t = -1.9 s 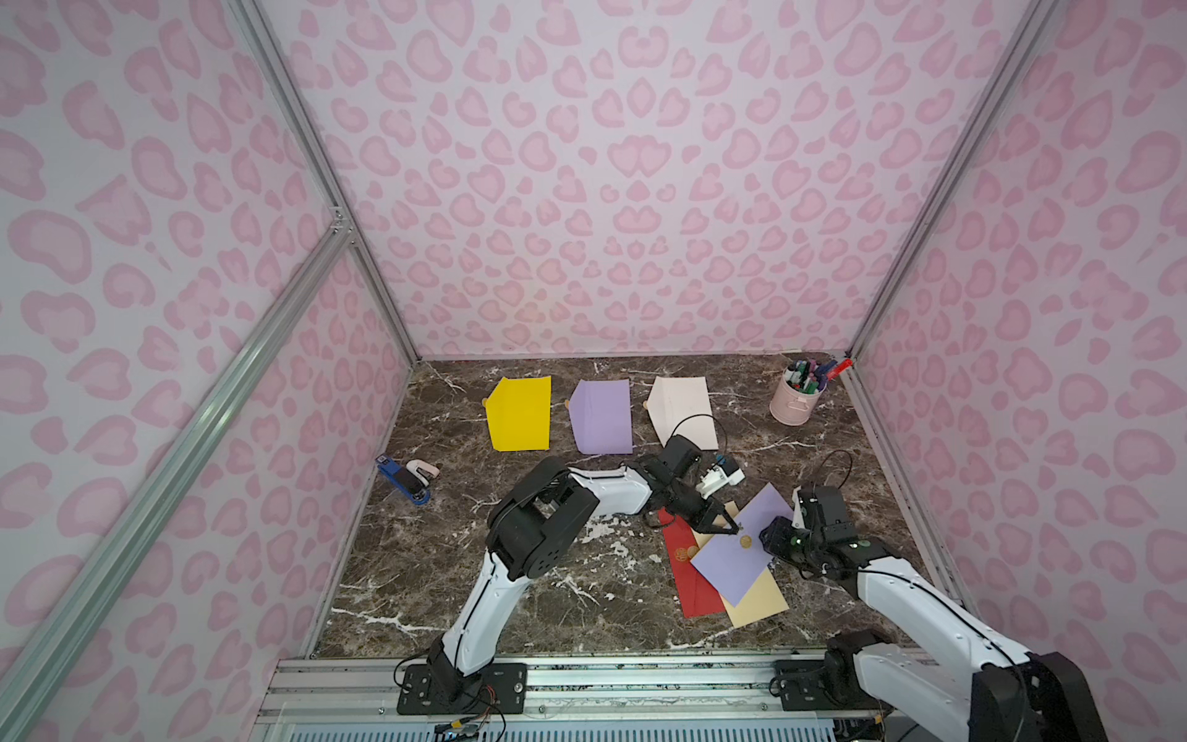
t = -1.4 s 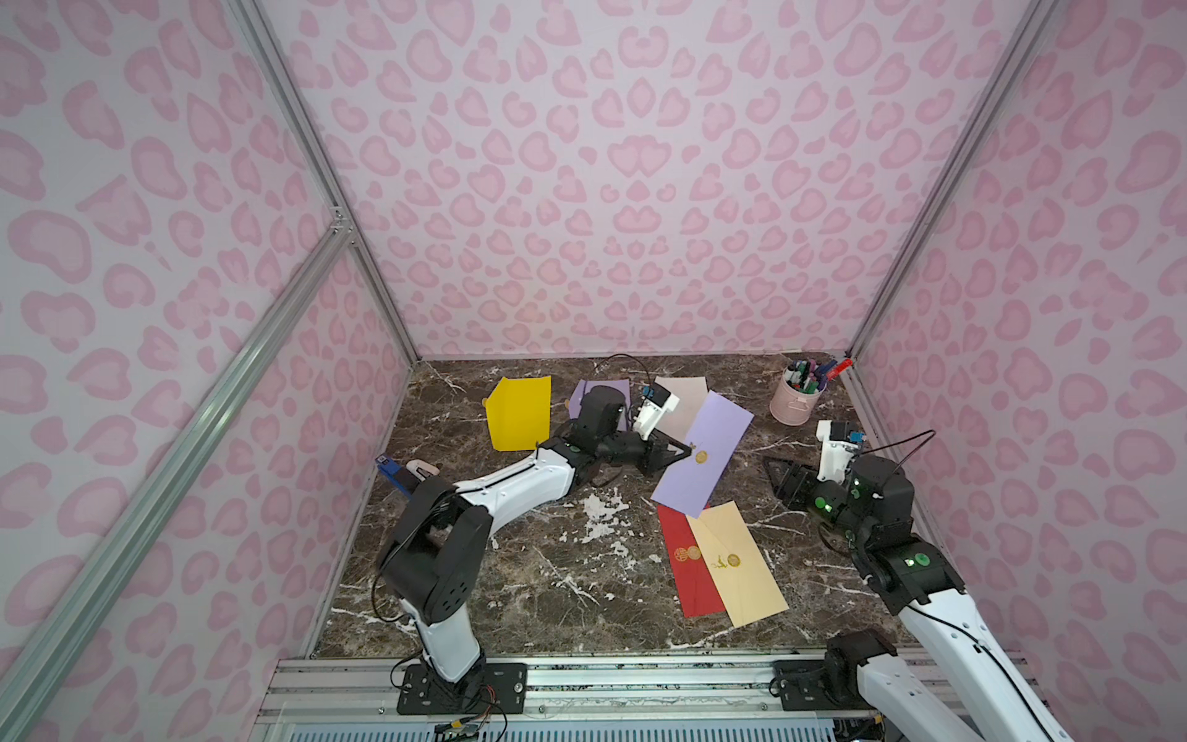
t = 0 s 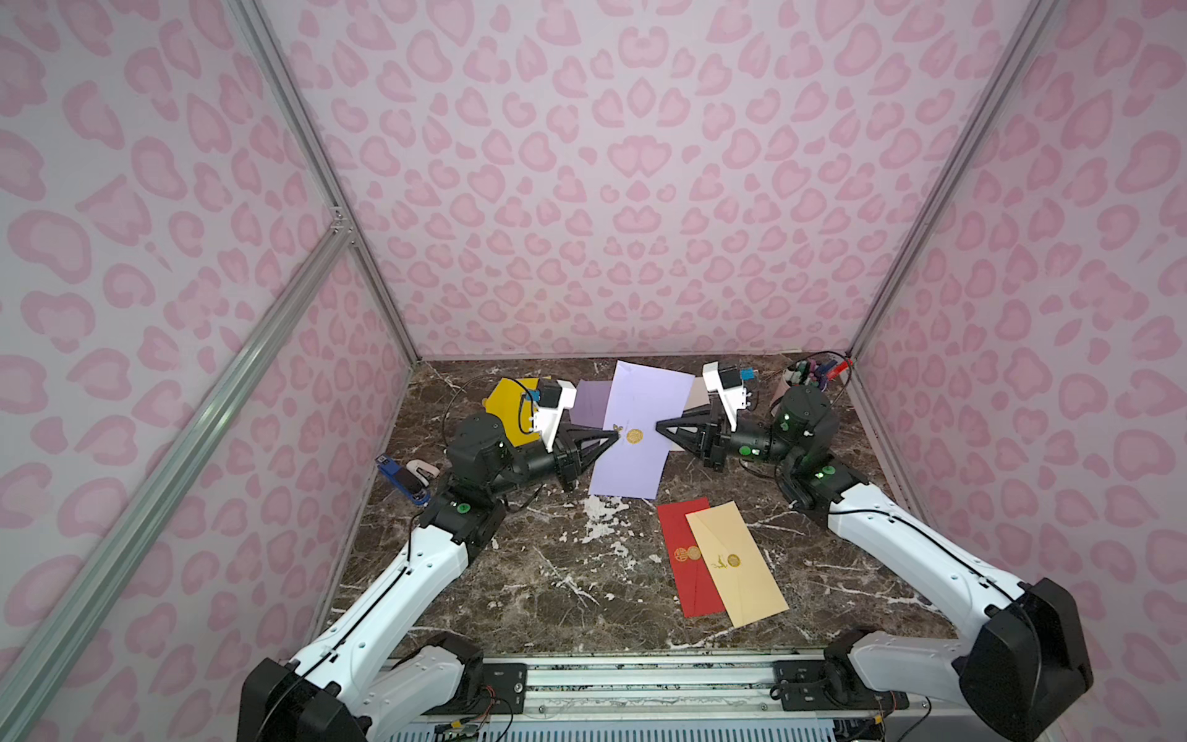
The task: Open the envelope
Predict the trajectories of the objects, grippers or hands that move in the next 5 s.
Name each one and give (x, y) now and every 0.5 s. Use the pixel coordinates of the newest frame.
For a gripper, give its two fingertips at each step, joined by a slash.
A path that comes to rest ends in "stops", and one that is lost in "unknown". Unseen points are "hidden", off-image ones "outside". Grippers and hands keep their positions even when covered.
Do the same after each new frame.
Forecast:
robot's left gripper: (617, 435)/(617, 436) (614, 437)/(615, 438) (609, 433)/(614, 439) (566, 433)/(592, 444) (584, 456)/(614, 472) (592, 461)/(622, 480) (578, 456)/(611, 470) (572, 453)/(605, 466) (571, 450)/(604, 462) (572, 445)/(606, 455) (574, 442)/(607, 451)
robot's right gripper: (657, 426)/(658, 422) (647, 429)/(647, 427) (643, 424)/(643, 423) (642, 405)/(642, 405) (639, 426)/(639, 426) (633, 425)/(633, 424) (627, 427)/(627, 427) (625, 426)/(625, 426) (623, 426)/(623, 426) (616, 429)/(617, 428) (611, 428)/(612, 428)

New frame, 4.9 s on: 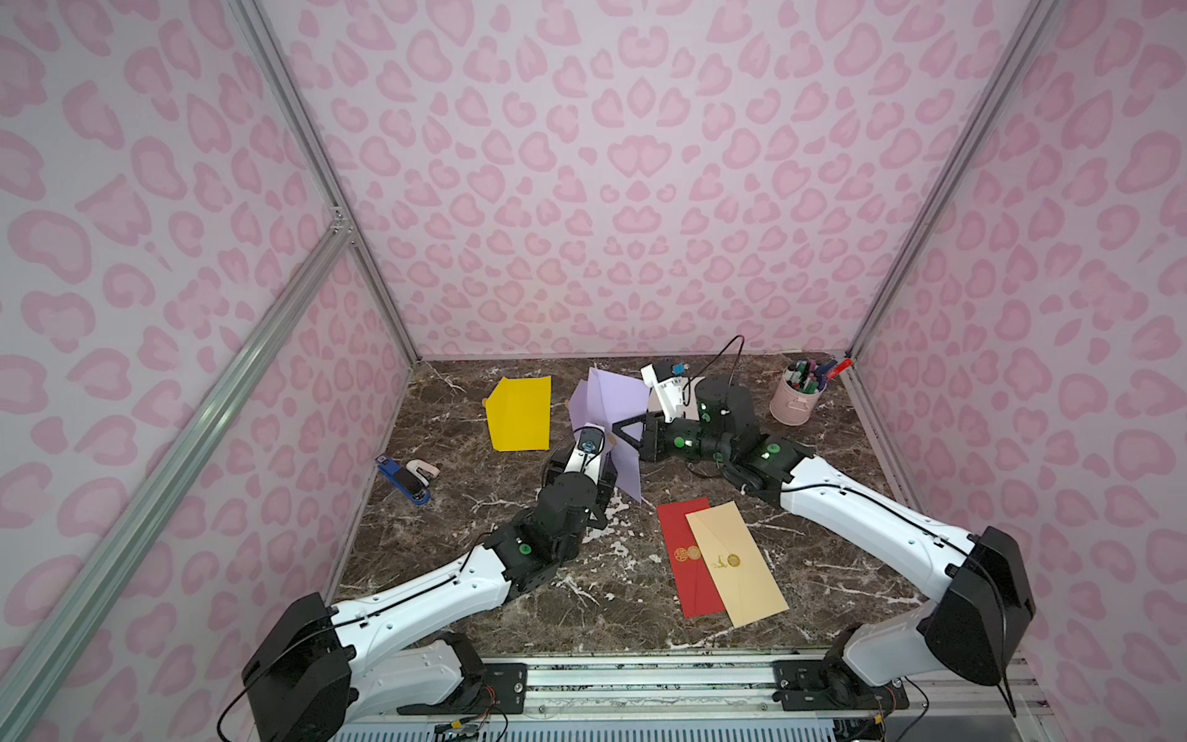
lavender envelope with gold seal: (618, 430) (616, 429) (616, 430) (616, 430) (615, 430) (614, 430) (614, 430) (613, 436) (613, 442) (611, 449) (606, 458)

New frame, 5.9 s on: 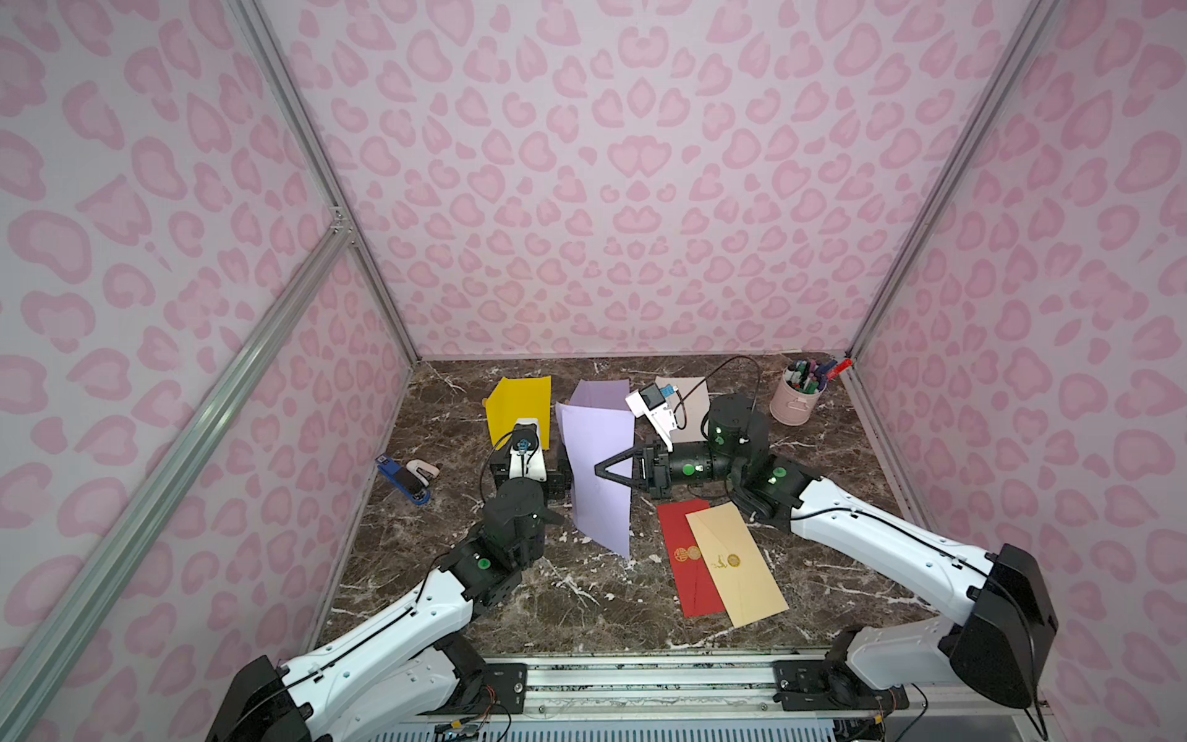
lavender envelope with gold seal: (597, 475) (600, 468) (609, 456) (618, 445) (608, 452) (606, 453) (604, 451) (596, 445) (557, 440) (538, 469) (540, 506)
robot's left gripper: (515, 436)/(559, 436) (496, 441)/(543, 441) (510, 449)/(555, 465) (533, 454)/(571, 478) (585, 465)/(591, 474) (583, 470)/(586, 474) (582, 472)/(583, 473) (580, 471)/(580, 472) (553, 450)/(554, 451) (526, 488)/(526, 488) (521, 510)/(522, 510)
robot's right gripper: (596, 470)/(596, 470) (606, 459)/(606, 459) (634, 433)/(634, 432) (635, 432)/(635, 432) (624, 439)/(624, 439) (624, 438)/(624, 438) (623, 437)/(623, 436) (622, 439)/(630, 434) (637, 446)/(648, 443) (649, 451)/(662, 449) (651, 455)/(664, 453)

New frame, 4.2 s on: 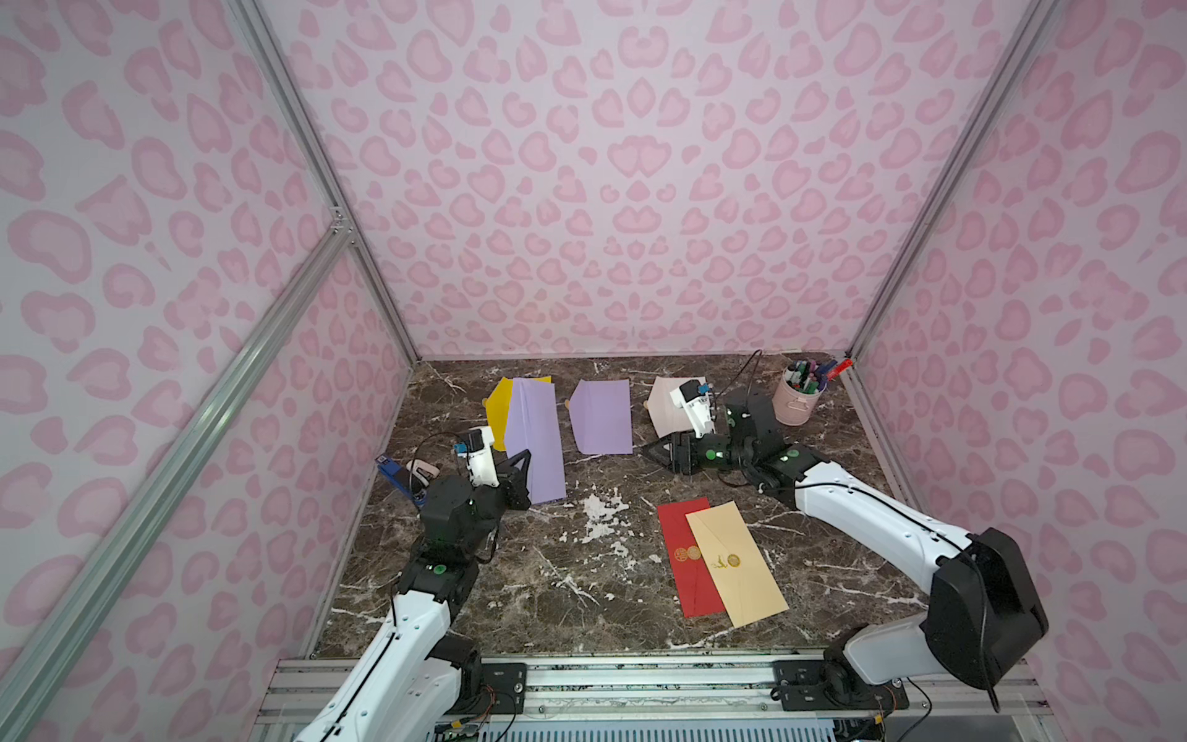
lavender envelope with gold seal: (534, 440) (540, 489) (539, 512) (539, 516) (540, 516) (538, 516) (530, 512) stops
robot's left gripper: (529, 453)/(530, 453) (527, 501)/(528, 501) (506, 514)/(520, 508) (516, 498)/(532, 492) (574, 510)/(590, 508) (580, 522)/(596, 520) (561, 524)/(579, 521) (560, 521)/(576, 518) (573, 519)/(589, 517) (566, 519)/(582, 516) (583, 510)/(600, 510)
robot's right gripper: (643, 449)/(655, 447) (650, 452)/(663, 450) (652, 456)/(665, 454) (649, 459)/(662, 457) (646, 460)/(660, 458) (646, 461)/(660, 459) (645, 462)/(659, 460) (644, 464)/(658, 462) (642, 466)/(656, 464) (644, 466)/(658, 464) (653, 469)/(669, 467)

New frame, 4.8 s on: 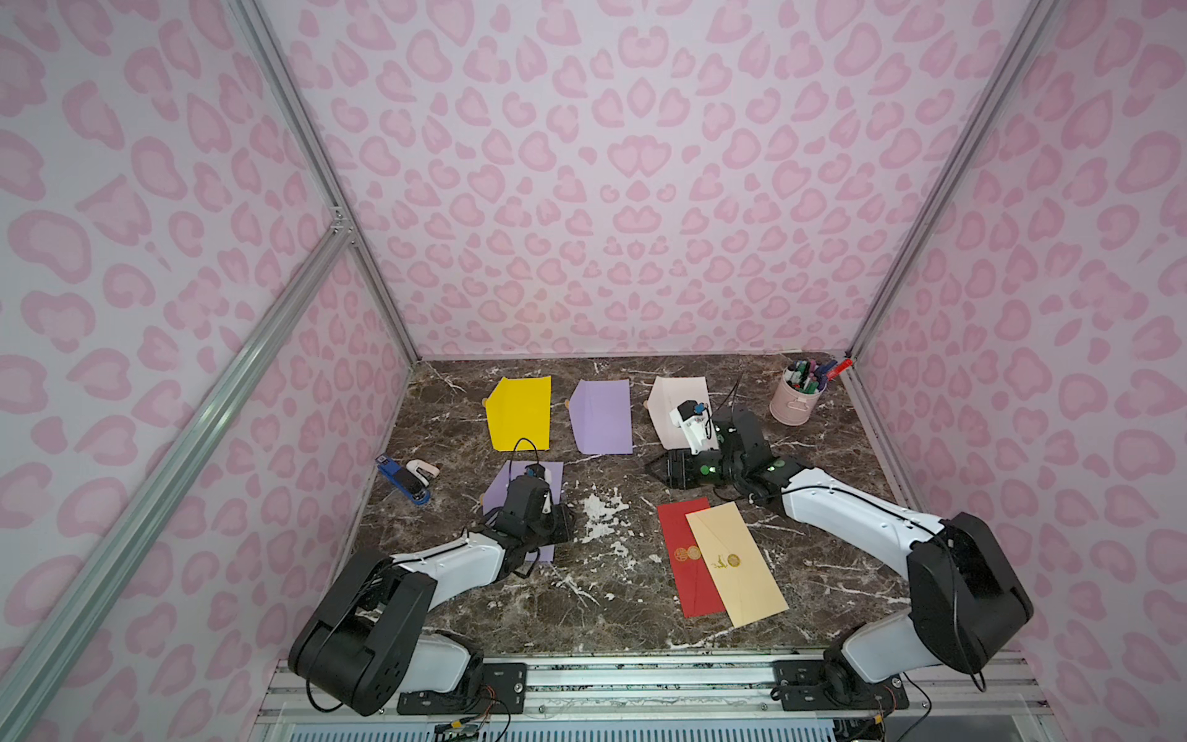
cream envelope with gold seal: (736, 564) (736, 564) (736, 564) (736, 563) (734, 560) (733, 558) (734, 554) (737, 553) (738, 539) (686, 499) (635, 465)
robot's left gripper: (559, 520)/(576, 517) (633, 500)/(652, 504) (687, 516)/(704, 522) (688, 514)/(706, 518) (681, 519)/(700, 522) (689, 516)/(707, 518) (711, 521)/(718, 522) (717, 523)/(718, 523) (723, 510)/(724, 510) (675, 467)/(675, 468) (609, 445)/(610, 446)
robot's right gripper: (645, 468)/(659, 466) (681, 489)/(698, 489) (724, 517)/(741, 520) (730, 545)/(749, 550) (727, 542)/(745, 548) (727, 542)/(745, 548) (725, 541)/(743, 547) (727, 542)/(746, 548) (735, 502)/(755, 506) (736, 461)/(757, 463) (704, 433)/(723, 433)

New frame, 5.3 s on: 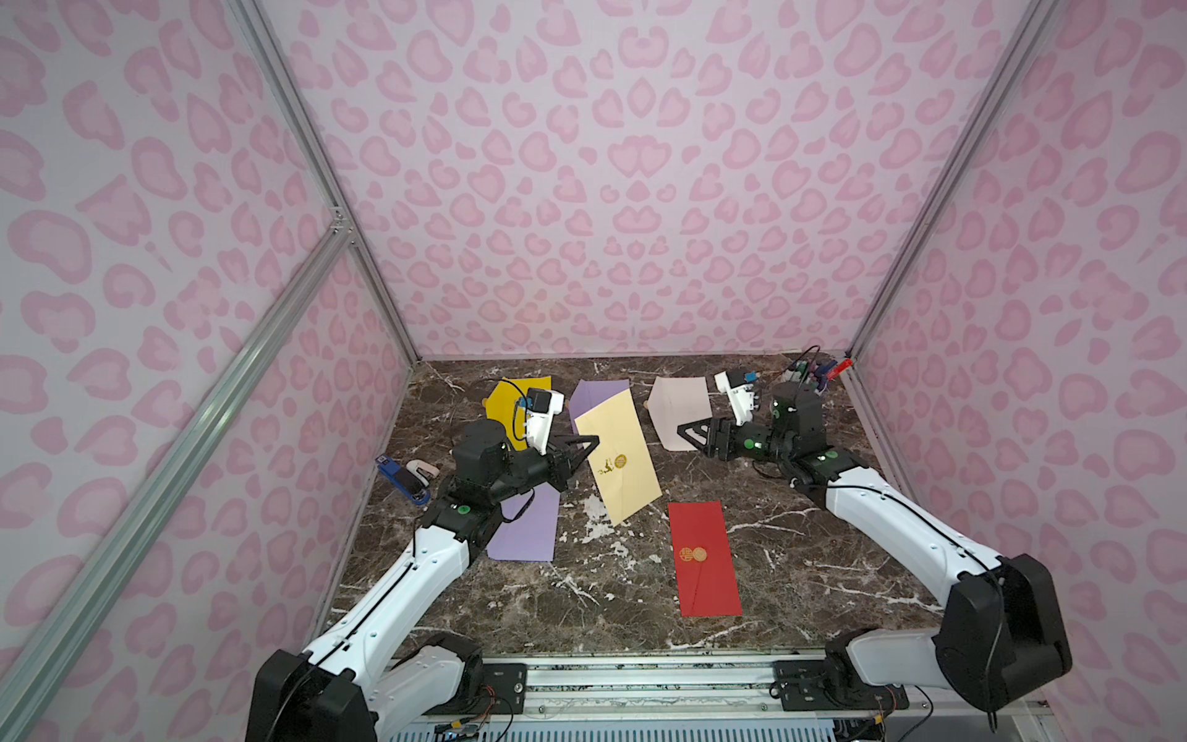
cream envelope with gold seal: (618, 456) (617, 469) (624, 476) (624, 481) (624, 481) (626, 465) (626, 453) (625, 455) (623, 456) (625, 450) (626, 443)
robot's left gripper: (596, 439)/(597, 439) (595, 448)/(595, 449) (600, 455)/(600, 456) (601, 457)/(601, 458) (592, 450)/(604, 459) (590, 453)/(602, 465) (598, 458)/(601, 464) (602, 461)/(603, 462) (603, 463)/(603, 464) (602, 458)/(605, 461) (575, 446)/(597, 460)
robot's right gripper: (679, 429)/(692, 426) (654, 448)/(659, 435) (638, 449)/(639, 440) (628, 458)/(628, 457) (626, 465)/(626, 465) (638, 432)/(638, 432) (638, 426)/(638, 426) (633, 428)/(633, 427) (631, 438)/(631, 437) (634, 440)/(634, 439) (637, 431)/(637, 430)

